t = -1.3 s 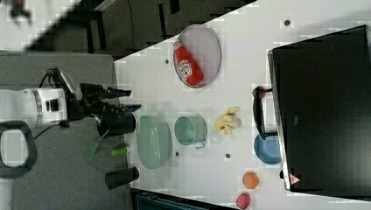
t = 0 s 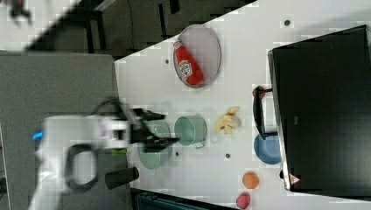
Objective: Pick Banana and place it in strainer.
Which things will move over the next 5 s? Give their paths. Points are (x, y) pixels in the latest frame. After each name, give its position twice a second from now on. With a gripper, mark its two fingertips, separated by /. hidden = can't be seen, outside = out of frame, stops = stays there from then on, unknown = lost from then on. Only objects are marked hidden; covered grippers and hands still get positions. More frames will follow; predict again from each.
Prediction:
peeled yellow banana: (228, 121) (228, 121) (228, 121) (227, 122) (222, 122) (210, 121) (158, 120) (106, 120) (100, 130) (120, 148) (137, 148)
black robot gripper: (166, 117)/(179, 139) (211, 120)/(222, 139) (217, 122)/(226, 136) (222, 124)/(231, 134) (220, 125)/(228, 132) (208, 125)/(215, 132) (158, 124)/(166, 130) (107, 124)/(116, 129) (101, 133)/(109, 139) (119, 148)/(126, 155) (120, 142)/(127, 154)

